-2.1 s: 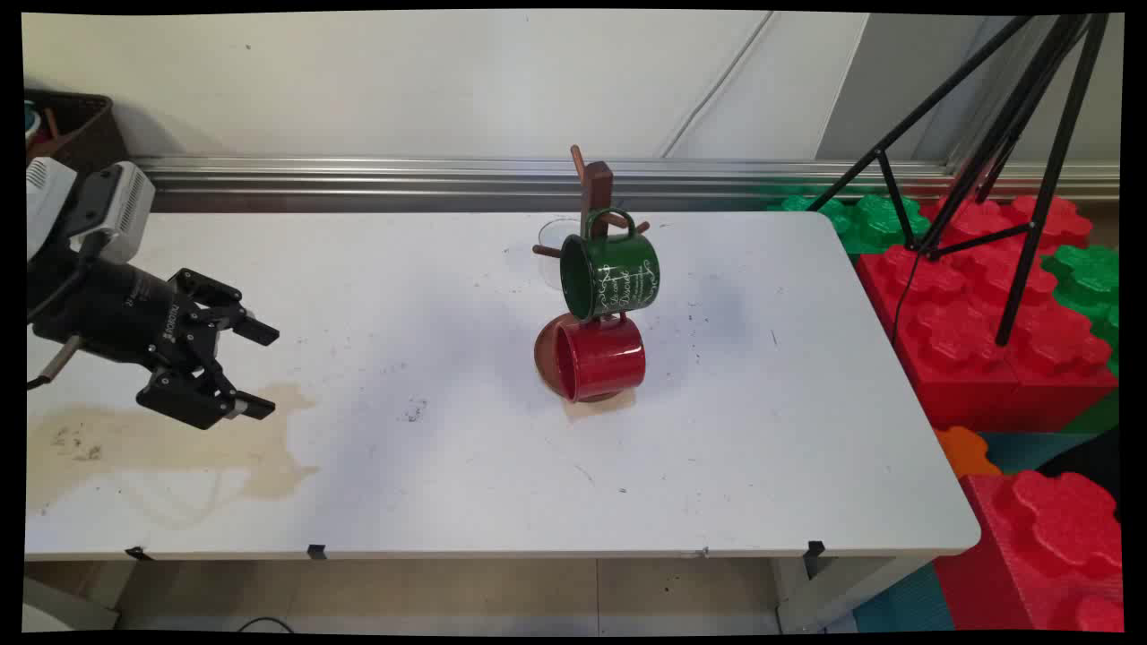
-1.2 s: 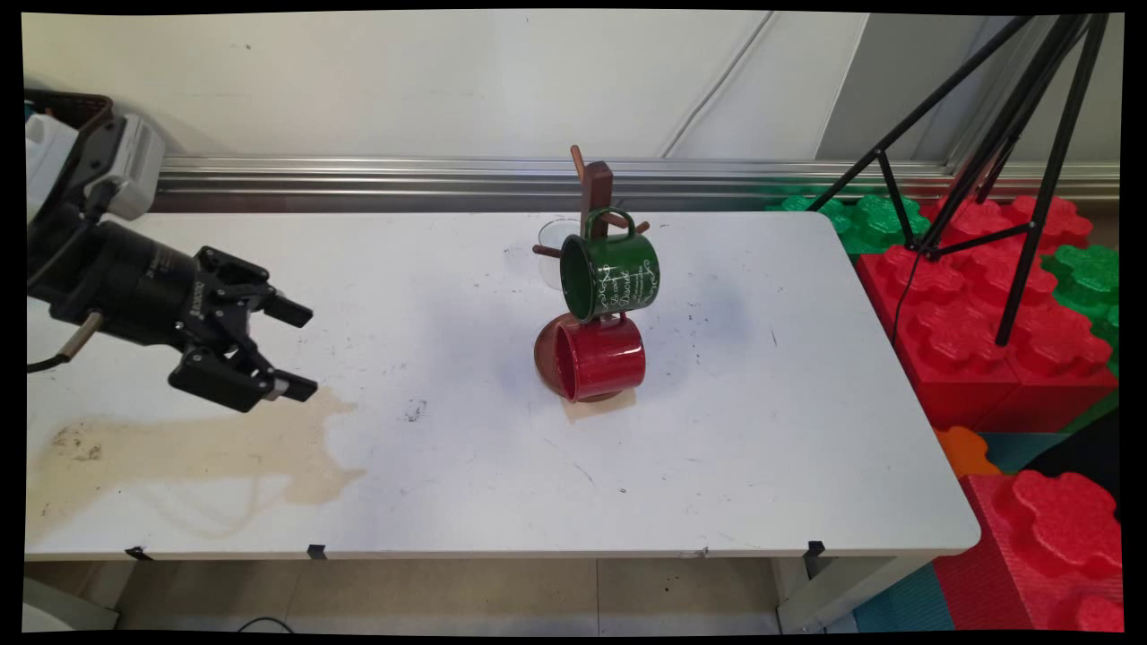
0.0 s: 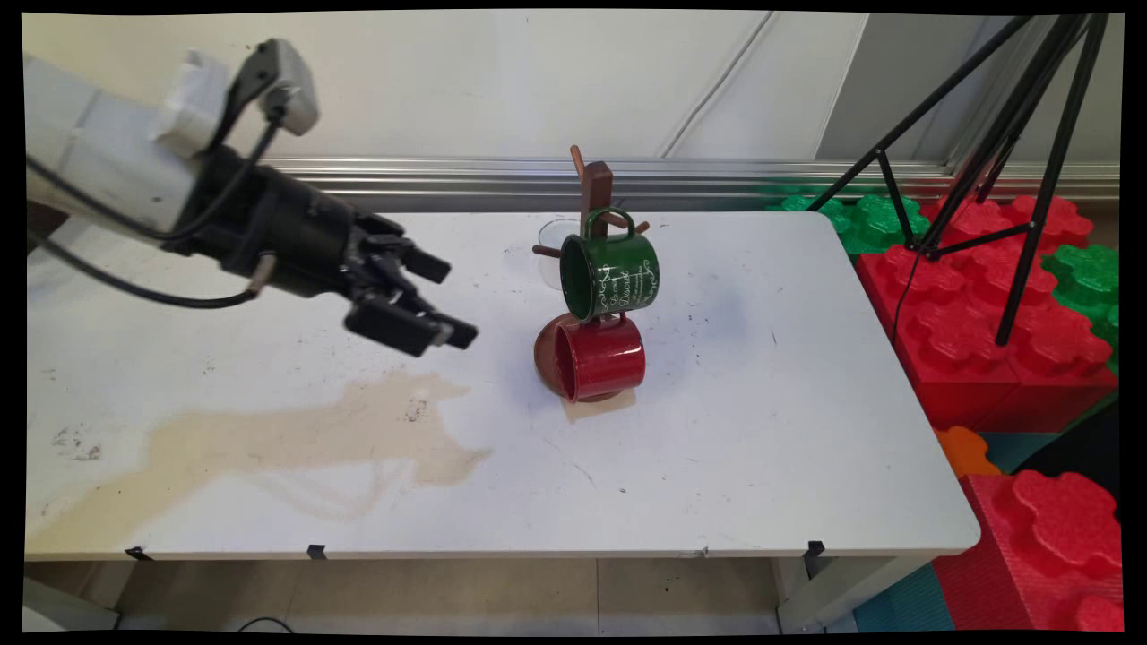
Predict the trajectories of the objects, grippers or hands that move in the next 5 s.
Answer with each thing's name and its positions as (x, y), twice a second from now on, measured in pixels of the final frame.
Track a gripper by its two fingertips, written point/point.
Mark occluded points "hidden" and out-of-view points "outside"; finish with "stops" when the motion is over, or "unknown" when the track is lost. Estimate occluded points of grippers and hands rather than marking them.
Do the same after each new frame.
green mug: (611, 272) (611, 272) (611, 272) (611, 272) (611, 272) (611, 272) (613, 264) (615, 257) (614, 268) (607, 288) (552, 288)
black two-finger gripper: (448, 272)/(475, 337) (505, 262)/(540, 319) (551, 264)/(592, 316) (585, 267)/(623, 317) (598, 268)/(633, 312) (606, 274)/(634, 304) (609, 278)/(627, 297) (613, 281)/(621, 291) (612, 294)/(619, 304) (603, 317)/(610, 328) (543, 318)/(550, 330)

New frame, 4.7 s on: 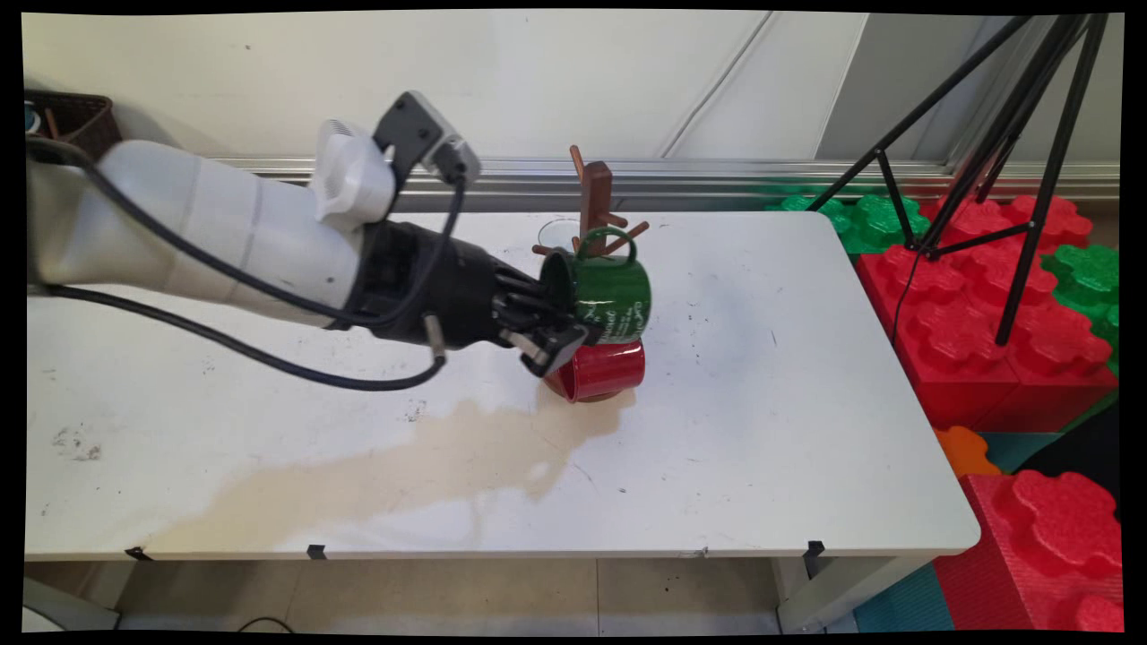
green mug: (597, 294) (530, 285) (471, 277) (406, 271) (387, 283) (372, 297) (360, 314) (348, 332) (350, 337) (354, 340) (358, 344)
black two-finger gripper: (591, 322)/(599, 333) (519, 316)/(526, 328) (457, 306)/(462, 317) (390, 300)/(394, 310) (373, 310)/(375, 320) (360, 322)/(361, 331) (349, 335)/(349, 344) (338, 349)/(338, 357) (340, 353)/(340, 362) (345, 357)/(345, 365) (349, 360)/(349, 369)

